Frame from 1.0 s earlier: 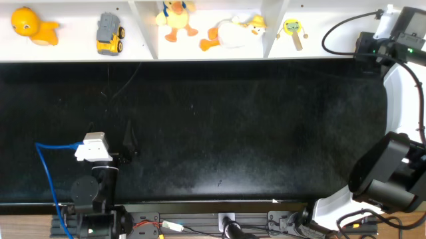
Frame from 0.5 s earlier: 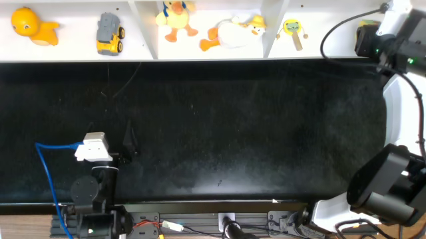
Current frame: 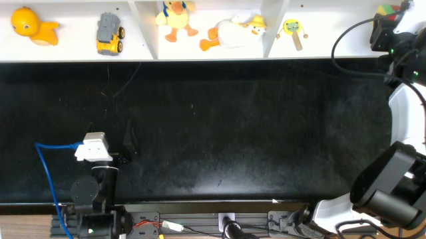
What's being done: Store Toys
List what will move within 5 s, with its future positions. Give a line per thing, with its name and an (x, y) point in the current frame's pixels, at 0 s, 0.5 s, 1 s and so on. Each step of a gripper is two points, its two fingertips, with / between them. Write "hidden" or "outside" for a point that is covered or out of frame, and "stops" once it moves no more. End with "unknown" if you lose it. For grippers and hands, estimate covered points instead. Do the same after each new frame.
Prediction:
multicolored puzzle cube: (387, 17) (387, 20) (383, 24) (380, 27) (376, 33) (374, 36) stops
robot's right gripper: (376, 17)/(395, 17) (367, 28)/(386, 27) (370, 25)/(388, 24) (368, 25)/(385, 26) (360, 30)/(388, 33) (358, 43)/(389, 52) (327, 63)/(364, 63) (295, 83)/(330, 78) (294, 83)/(328, 79) (298, 83)/(336, 76) (292, 110)/(326, 111)

